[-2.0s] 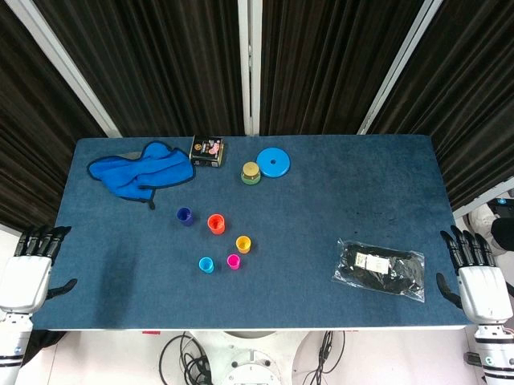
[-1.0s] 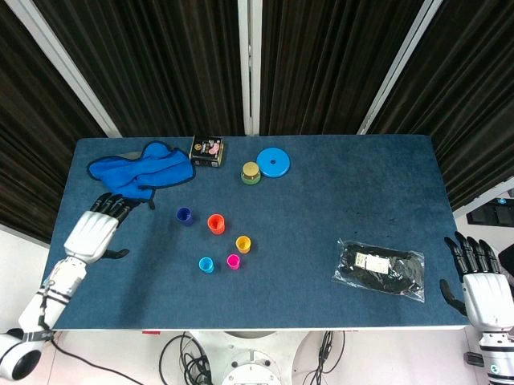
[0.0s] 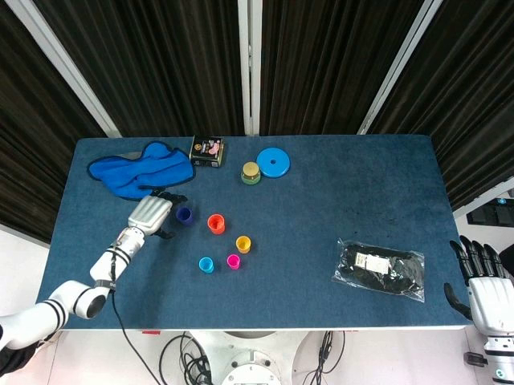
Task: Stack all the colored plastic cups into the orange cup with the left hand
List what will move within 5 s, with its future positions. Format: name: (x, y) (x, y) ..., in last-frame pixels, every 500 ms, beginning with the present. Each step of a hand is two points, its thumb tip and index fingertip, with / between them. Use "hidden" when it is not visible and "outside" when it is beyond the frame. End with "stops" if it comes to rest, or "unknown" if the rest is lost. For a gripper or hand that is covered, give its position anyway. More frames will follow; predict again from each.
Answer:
dark blue plastic cup: (185, 216) (185, 216) (186, 216) (200, 209) (208, 217) (212, 217) (213, 219) stops
left robot hand: (174, 234)/(187, 199) (178, 229)/(189, 204) (183, 225)/(190, 204) (197, 218)/(204, 199) (205, 226)/(212, 206) (209, 227)/(216, 207) (211, 229)/(217, 210) (210, 230)/(218, 205) (222, 237)/(236, 214) (234, 256)/(255, 232) (236, 254)/(257, 232)
right robot hand: (447, 283)/(451, 241) (447, 284)/(451, 241) (449, 284)/(453, 241) (447, 284)/(451, 241) (449, 283)/(453, 241) (450, 283)/(455, 241) (450, 283)/(454, 241) (451, 282)/(456, 241) (451, 282)/(457, 240) (454, 286)/(459, 243) (455, 285)/(461, 242)

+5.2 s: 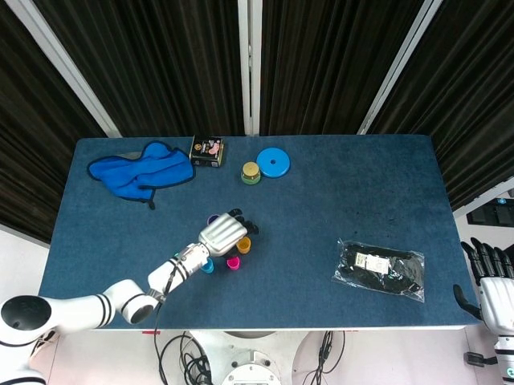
yellow plastic cup: (243, 244) (243, 244) (242, 245) (229, 233) (215, 221) stops
pink plastic cup: (234, 262) (229, 281) stops
left robot hand: (237, 253)/(258, 233) (239, 253)/(256, 235) (237, 253)/(251, 237) (227, 242)/(237, 224) (214, 231)/(222, 211) (210, 232)/(225, 205) (188, 244)/(202, 211) (166, 259)/(178, 224) (172, 276)/(186, 242) (188, 280)/(204, 250) (196, 279)/(209, 253)
right robot hand: (455, 285)/(462, 242) (457, 285)/(463, 243) (458, 285)/(465, 242) (456, 285)/(463, 243) (455, 284)/(460, 242) (456, 284)/(462, 241) (457, 282)/(463, 239) (455, 280)/(459, 237) (446, 285)/(447, 243) (449, 288)/(451, 245) (451, 287)/(454, 245)

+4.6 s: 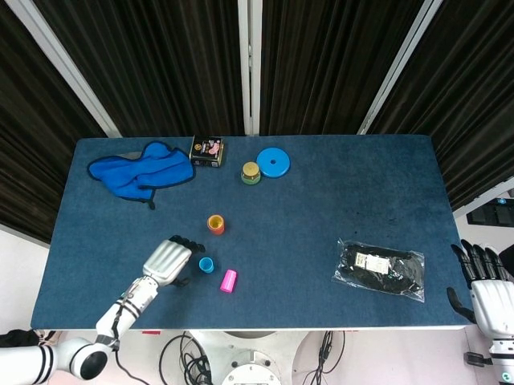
light blue plastic cup: (206, 265) (206, 265) (206, 265) (205, 263) (206, 244) (211, 225) (213, 221) stops
left robot hand: (190, 280)/(205, 250) (198, 278)/(210, 254) (200, 276)/(211, 255) (201, 272)/(210, 253) (201, 253)/(209, 234) (208, 234)/(213, 215) (211, 231)/(216, 211) (211, 231)/(220, 205) (201, 242)/(211, 210) (186, 281)/(200, 241) (206, 288)/(218, 243)
right robot hand: (449, 288)/(452, 245) (451, 287)/(455, 245) (454, 288)/(457, 245) (455, 288)/(459, 245) (454, 289)/(458, 246) (453, 289)/(457, 246) (455, 289)/(459, 246) (458, 290)/(462, 246) (461, 289)/(466, 245) (466, 286)/(473, 243) (470, 286)/(478, 243)

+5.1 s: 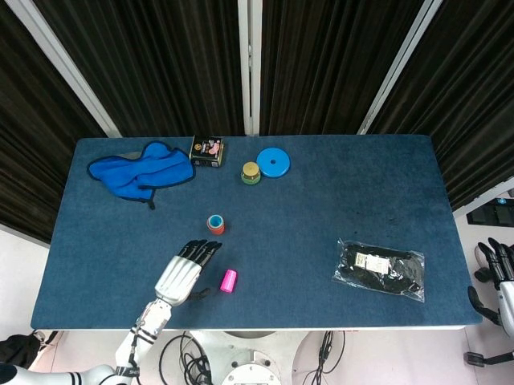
pink plastic cup: (229, 281) (229, 281) (229, 281) (230, 280) (232, 277) (234, 274) (235, 267) stops
left robot hand: (210, 290)/(222, 244) (215, 293)/(226, 248) (222, 293)/(234, 249) (226, 288)/(235, 242) (230, 282)/(241, 235) (233, 276)/(247, 230) (236, 268)/(248, 223) (231, 264)/(243, 220) (216, 285)/(236, 243) (224, 285)/(245, 250) (232, 276)/(247, 255)
right robot hand: (471, 286)/(479, 243) (473, 286)/(482, 243) (476, 288)/(487, 245) (479, 289)/(492, 245) (482, 289)/(494, 245) (483, 288)/(495, 245) (484, 287)/(496, 244) (484, 287)/(496, 244) (480, 288)/(492, 245) (482, 289)/(493, 245) (484, 289)/(496, 245)

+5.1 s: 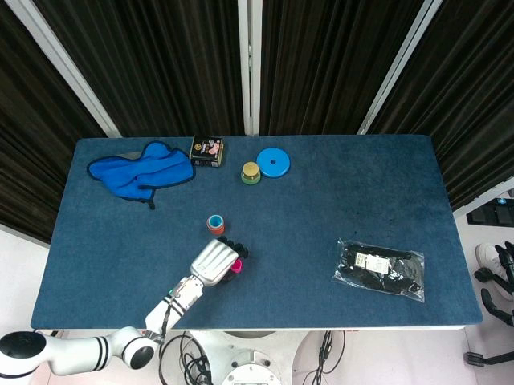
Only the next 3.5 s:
pink plastic cup: (235, 265) (236, 265) (216, 235) (214, 222) stops
left robot hand: (234, 274)/(247, 256) (236, 274)/(245, 258) (217, 243)/(222, 227) (216, 230)/(221, 214) (215, 228)/(220, 210) (210, 226)/(219, 199) (175, 240)/(184, 197) (127, 265)/(129, 219)
right robot hand: (484, 289)/(496, 245) (485, 289)/(497, 245) (480, 289)/(492, 245) (474, 290)/(484, 246) (472, 290)/(481, 246) (471, 290)/(478, 246) (456, 290)/(460, 247) (438, 290)/(438, 249)

